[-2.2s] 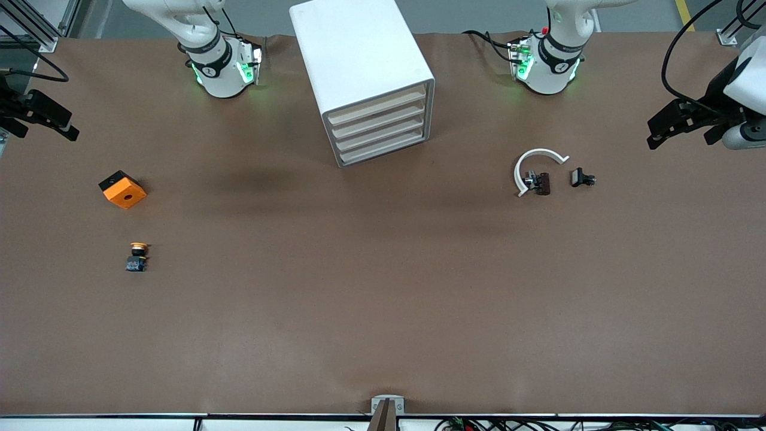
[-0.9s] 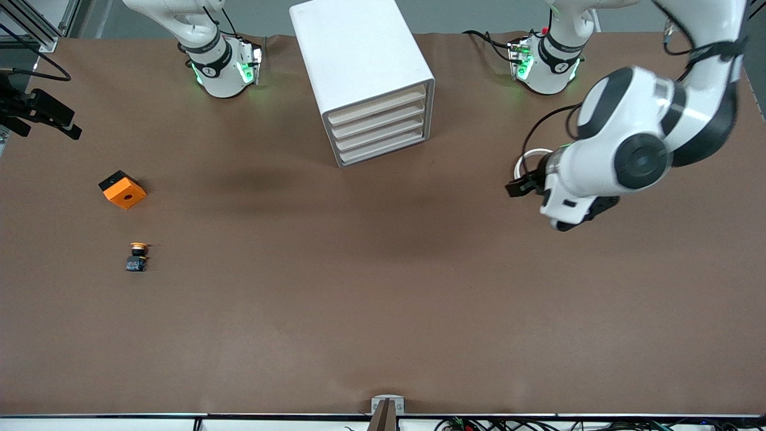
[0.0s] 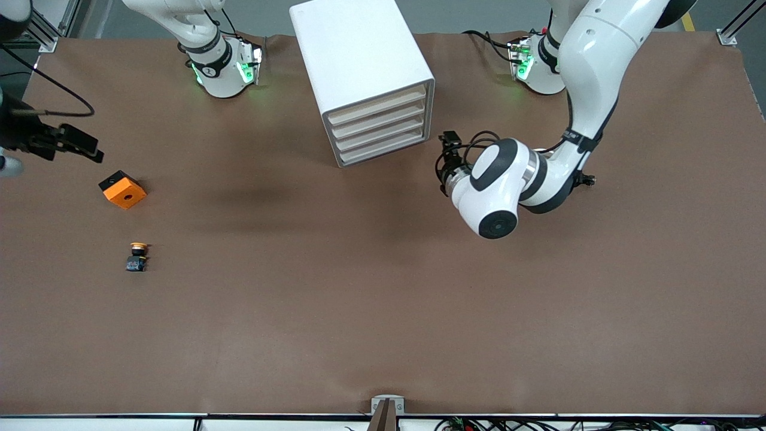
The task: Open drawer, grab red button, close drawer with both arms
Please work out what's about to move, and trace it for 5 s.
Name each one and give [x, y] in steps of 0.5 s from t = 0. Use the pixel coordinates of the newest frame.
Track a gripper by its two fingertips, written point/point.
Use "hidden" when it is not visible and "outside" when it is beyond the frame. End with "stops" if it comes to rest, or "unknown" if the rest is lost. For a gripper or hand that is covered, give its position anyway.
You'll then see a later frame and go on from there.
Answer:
white drawer: [370, 92] [370, 92] [370, 92] [370, 92] [370, 94] [374, 107] [381, 128] [388, 143] stops
red push button: hidden hidden hidden hidden hidden hidden [390, 130] [397, 144] stops
robot's left gripper: [440, 169]/[441, 138] [411, 155]/[410, 128] [393, 142]/[392, 121] [388, 133]/[387, 116] [384, 124]/[383, 119] [387, 134]/[386, 130] [397, 158]/[396, 155] [405, 175]/[404, 167] [420, 204]/[416, 178] [459, 229]/[452, 200] [507, 250]/[499, 219]
robot's right gripper: [55, 156]/[100, 158] [71, 178]/[113, 181] [68, 180]/[111, 183] [71, 181]/[113, 184] [69, 182]/[112, 185] [83, 179]/[125, 186] [150, 166]/[187, 181] [255, 153]/[286, 175] [335, 135]/[363, 159] [370, 134]/[395, 158] [373, 142]/[398, 165]

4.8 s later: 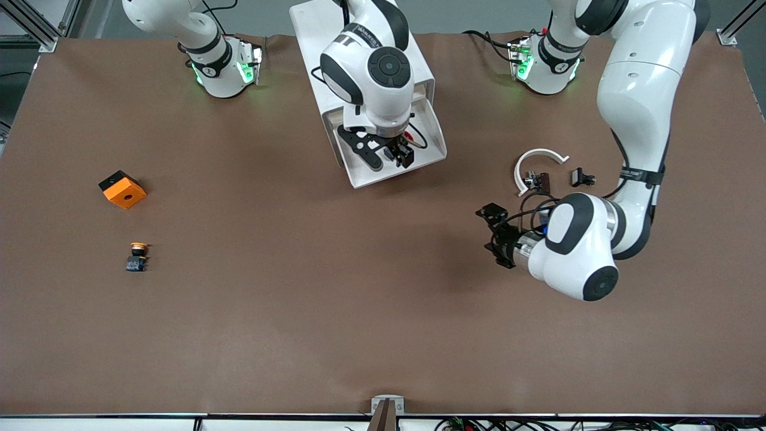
white drawer: [388, 144] [388, 144] [388, 144] [388, 144] [388, 144] [388, 144] [388, 144] [388, 144] [385, 136] [373, 102] [371, 95]
red push button: [397, 145] [397, 145] hidden hidden hidden hidden [394, 158] [314, 189] [215, 233] [192, 255] [181, 261]
robot's left gripper: [486, 243]/[478, 212] [521, 255]/[516, 222] [519, 264]/[517, 230] [470, 261]/[478, 228] [438, 243]/[459, 218] [431, 240]/[457, 221] [435, 227]/[464, 214] [412, 199]/[442, 190] [389, 176]/[419, 167] [373, 148]/[402, 139] [367, 134]/[397, 125]
robot's right gripper: [374, 139]/[399, 162] [375, 143]/[399, 165] [376, 145]/[401, 167] [379, 142]/[404, 163] [381, 140]/[405, 160] [387, 148]/[399, 157] [386, 159]/[399, 168] [295, 195]/[312, 201] [197, 245]/[214, 249] [176, 266]/[191, 269] [177, 269]/[191, 272]

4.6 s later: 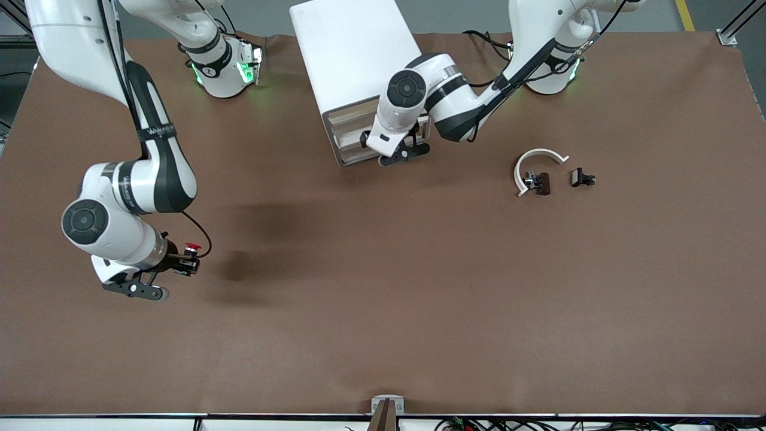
red push button: [189, 259] [180, 261] [171, 263] [176, 263] stops
robot's left gripper: [371, 145]/[401, 136] [367, 134]/[397, 125] [374, 151]/[404, 138] [447, 231]/[475, 211] [559, 259]/[592, 240] [639, 227]/[687, 216] [653, 195]/[707, 188] [668, 168]/[723, 166] [662, 146]/[716, 144] [656, 144]/[710, 142] [652, 137]/[704, 136]
robot's right gripper: [177, 267]/[192, 270] [176, 269]/[190, 272] [161, 272]/[176, 273] [171, 270]/[185, 270] [171, 271]/[185, 271] [160, 270]/[191, 270] [138, 267]/[173, 267] [94, 238]/[136, 238] [63, 227]/[109, 226] [32, 206]/[81, 207] [16, 186]/[66, 186]

